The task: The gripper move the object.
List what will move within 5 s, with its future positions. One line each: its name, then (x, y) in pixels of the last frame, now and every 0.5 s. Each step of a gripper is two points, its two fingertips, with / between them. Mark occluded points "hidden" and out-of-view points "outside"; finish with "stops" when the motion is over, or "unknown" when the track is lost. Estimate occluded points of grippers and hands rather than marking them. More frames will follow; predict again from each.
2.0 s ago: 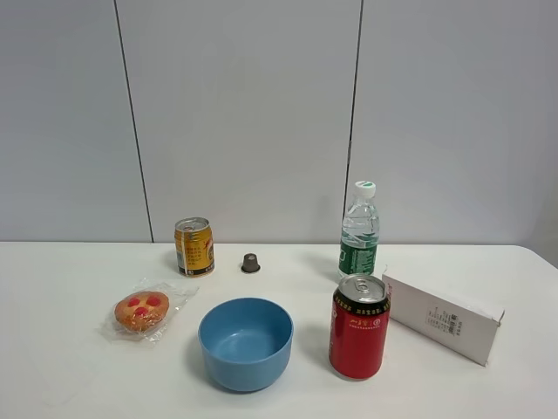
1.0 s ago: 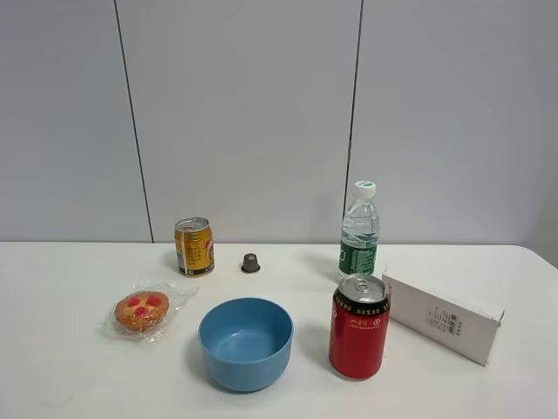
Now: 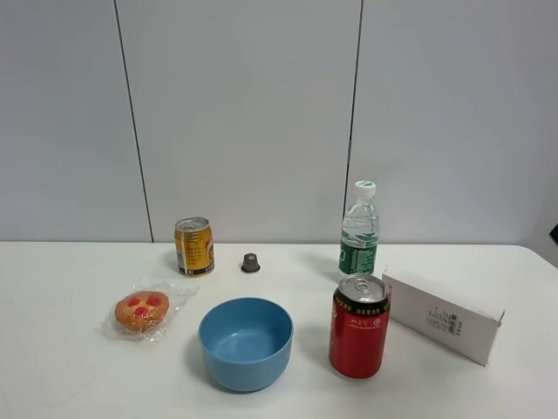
white cardboard box: (443, 315) (443, 315) (443, 315) (443, 315) (443, 315) (445, 312) (461, 298) (400, 218) (305, 124) (250, 206) (230, 251)
black robot gripper: outside (503, 283)/(534, 261) (442, 303)/(484, 284) (416, 323)/(452, 309) (408, 328)/(438, 318) (413, 312)/(431, 306) (432, 297)/(449, 288) (375, 224)/(391, 214) (285, 138)/(299, 128) (243, 222)/(266, 216) (224, 264)/(240, 265)

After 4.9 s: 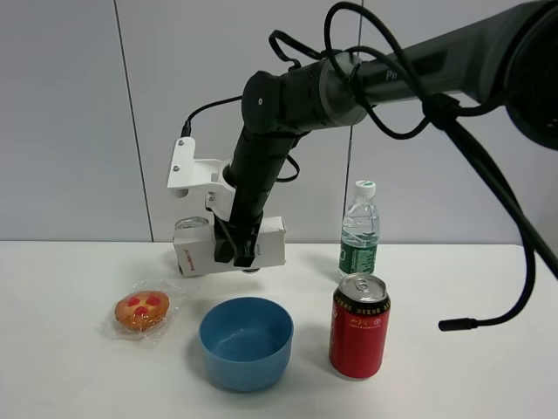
white cardboard box: (230, 247) (229, 262) (226, 274) (223, 278) stops
black robot gripper: (224, 261)/(242, 264) (226, 275)/(231, 269) (223, 287)/(225, 275) (205, 233)/(223, 219) (189, 153)/(222, 139) outside outside (398, 83)/(483, 65) outside outside outside

